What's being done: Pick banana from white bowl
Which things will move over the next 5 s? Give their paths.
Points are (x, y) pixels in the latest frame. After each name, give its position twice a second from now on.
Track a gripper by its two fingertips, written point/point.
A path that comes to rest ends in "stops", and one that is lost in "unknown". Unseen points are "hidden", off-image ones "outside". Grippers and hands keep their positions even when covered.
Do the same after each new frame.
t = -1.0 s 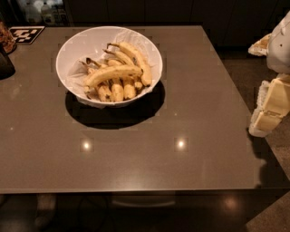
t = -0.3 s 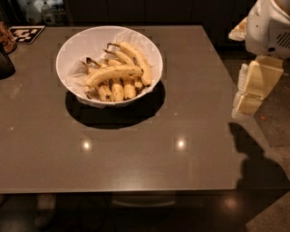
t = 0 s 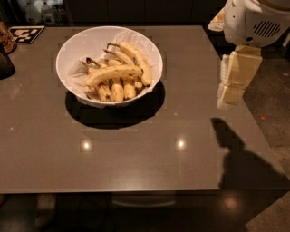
robot gripper: (224, 106)/(210, 27) (205, 99)/(192, 27) (176, 84)/(162, 23) (165, 81)/(150, 24) (153, 77)/(139, 25) (142, 75)/(128, 27) (130, 75)/(116, 33) (125, 75)/(112, 39) (122, 76)/(110, 45) (122, 79)/(112, 53) (122, 83)/(113, 60)

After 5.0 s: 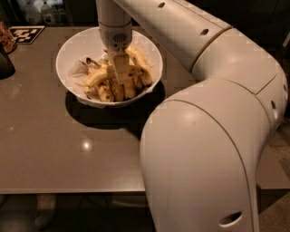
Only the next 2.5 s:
yellow banana: (111, 75) (110, 74) (111, 72) (115, 70) (121, 65) (124, 66)
robot gripper: (122, 83)/(113, 60) (121, 80)/(116, 66) (121, 77)/(117, 66) (125, 74)/(121, 62) (135, 70)/(129, 56) (139, 72)/(133, 56)

